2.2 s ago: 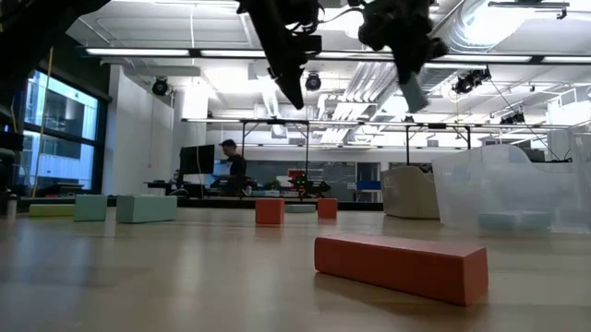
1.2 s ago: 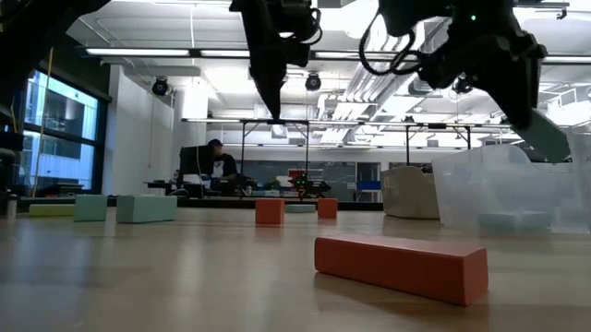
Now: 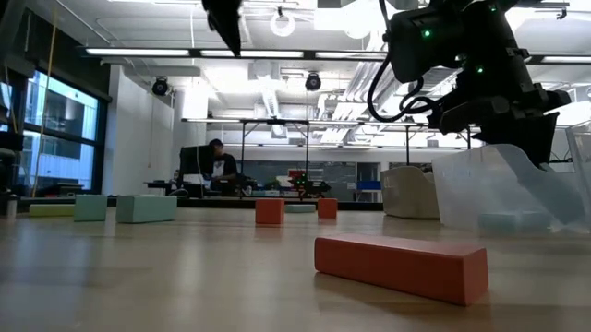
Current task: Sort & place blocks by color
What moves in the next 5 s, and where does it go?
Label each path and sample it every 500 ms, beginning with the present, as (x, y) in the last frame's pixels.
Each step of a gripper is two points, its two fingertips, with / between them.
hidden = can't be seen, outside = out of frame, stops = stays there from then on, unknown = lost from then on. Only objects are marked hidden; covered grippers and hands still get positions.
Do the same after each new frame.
light blue block: (559, 199) (551, 212) (545, 221) stops
robot's left gripper: (237, 50)/(237, 48) (224, 19)/(225, 15) (214, 47)/(214, 45) (209, 57)/(209, 55) (205, 45)/(205, 43) (207, 44)/(207, 42) stops
robot's right gripper: (535, 183)/(540, 181) (530, 182)/(541, 177) (478, 128)/(491, 126) (391, 86)/(404, 89) (337, 84)/(351, 90) (308, 65)/(323, 78) (295, 96)/(311, 109) (309, 140)/(330, 149) (311, 155)/(333, 161) (317, 169)/(341, 175) (306, 183)/(330, 191)

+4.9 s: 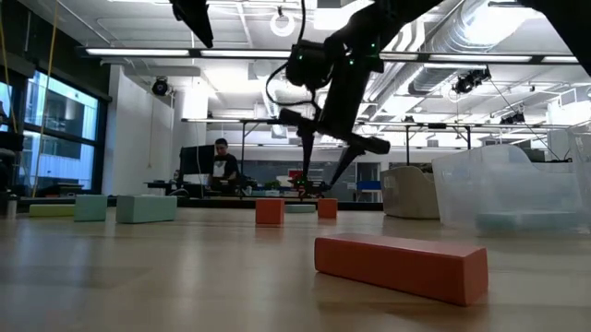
red block: (327, 208) (327, 208) (327, 208) (327, 208) (327, 207) (322, 186) (323, 122) (403, 80) (483, 38) hidden hidden
robot's left gripper: (210, 43)/(210, 41) (210, 43)/(210, 41) (210, 43)/(210, 41) (210, 43)/(210, 41) (210, 43)/(210, 41) (210, 43)/(210, 41) (209, 43)/(210, 41) (206, 44)/(209, 41) (205, 42)/(209, 39) (206, 41)/(210, 37) (209, 31)/(214, 27)
robot's right gripper: (305, 178)/(329, 185) (309, 185)/(333, 192) (315, 194)/(339, 199) (316, 202)/(339, 206) (319, 205)/(331, 208) (312, 185)/(325, 189) (321, 118)/(332, 124) (381, 57)/(389, 64) (483, 28)/(485, 38) outside outside

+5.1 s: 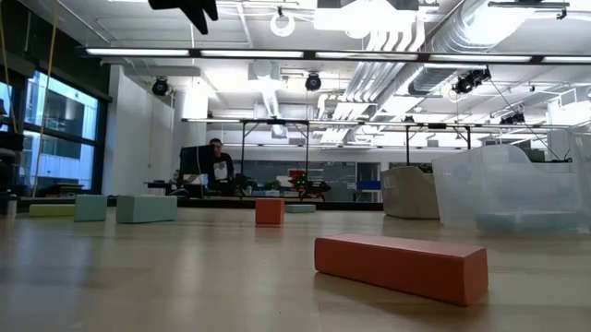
robot's left gripper: (209, 27)/(215, 22) (210, 8)/(215, 1) (214, 15)/(219, 9) (212, 31)/(217, 26) (206, 35)/(214, 27) (201, 50)/(209, 45) (195, 71)/(206, 69) (188, 92)/(201, 92) (166, 143)/(180, 144) (141, 172)/(158, 173) (137, 186)/(155, 187)
robot's right gripper: outside outside outside outside outside outside outside outside (563, 55)/(586, 88) (500, 79)/(525, 105) (480, 87)/(503, 111)

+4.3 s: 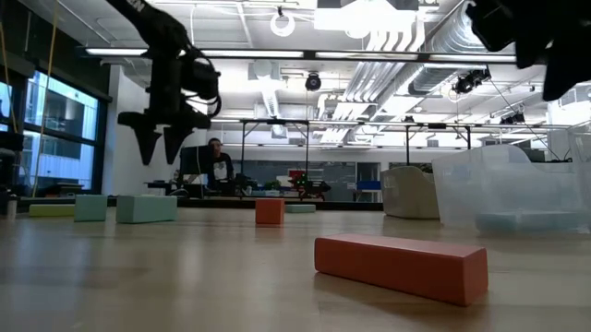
yellow block: hidden hidden hidden hidden hidden hidden hidden hidden (162, 180) (185, 161) (218, 134)
robot's left gripper: (152, 161)/(168, 163) (141, 181)/(159, 183) (138, 186)/(157, 188) (136, 190)/(155, 192) (132, 196)/(150, 201) (135, 199)/(146, 203) (141, 201)/(141, 202) (145, 200)/(145, 200) (157, 184)/(157, 184) (180, 160)/(180, 160) (214, 138)/(214, 138)
robot's right gripper: (521, 72)/(546, 100) (486, 85)/(509, 109) (483, 86)/(504, 110) (484, 86)/(502, 111) (484, 87)/(501, 112) (484, 87)/(501, 112) (484, 87)/(501, 112) (477, 90)/(495, 114) (473, 90)/(495, 113) (423, 75)/(445, 100) (359, 63)/(376, 87)

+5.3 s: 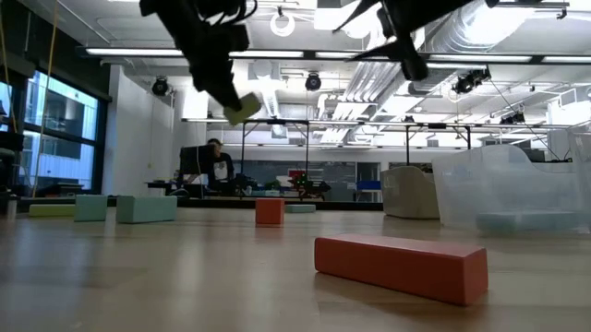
yellow block: (242, 109) (264, 67) (266, 62) (269, 83) (271, 89) (273, 95) (275, 101) (276, 101) (285, 119) (292, 114) (292, 114)
robot's left gripper: (239, 110)/(239, 110) (261, 70)/(261, 70) (262, 65)/(262, 65) (264, 86)/(264, 86) (269, 105)/(269, 105) (276, 100)/(276, 100) (271, 104)/(271, 104) (272, 103)/(272, 103) (277, 124)/(277, 124) (286, 119)/(286, 119) (286, 119)/(286, 119)
robot's right gripper: (332, 35)/(343, 61) outside/(324, 12) (310, 16)/(317, 40) (298, 56)/(308, 78) (297, 85)/(309, 105) (297, 85)/(309, 105) (294, 79)/(306, 100) (288, 83)/(299, 104) (291, 93)/(303, 113) stops

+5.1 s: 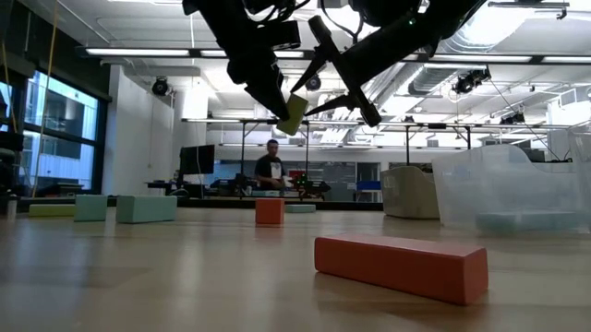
yellow block: (292, 114) (292, 114) (288, 117) (282, 117) (271, 110) (266, 103) (266, 100) (269, 93) (276, 89) (283, 85) (284, 84)
robot's left gripper: (286, 119)/(286, 119) (286, 119)/(286, 119) (281, 121)/(281, 121) (275, 125)/(275, 125) (263, 111)/(263, 111) (258, 107)/(258, 107) (258, 103)/(258, 103) (261, 97)/(261, 97) (272, 91)/(272, 91) (279, 87)/(279, 87) (278, 87)/(278, 87)
robot's right gripper: (291, 93)/(304, 114) (291, 94)/(304, 114) (290, 92)/(303, 113) (289, 89)/(301, 110) (290, 90)/(302, 110) (286, 84)/(299, 106) (279, 64)/(288, 86) (280, 68)/(287, 84) (280, 66)/(286, 83) (281, 71)/(286, 81) (281, 70)/(285, 78)

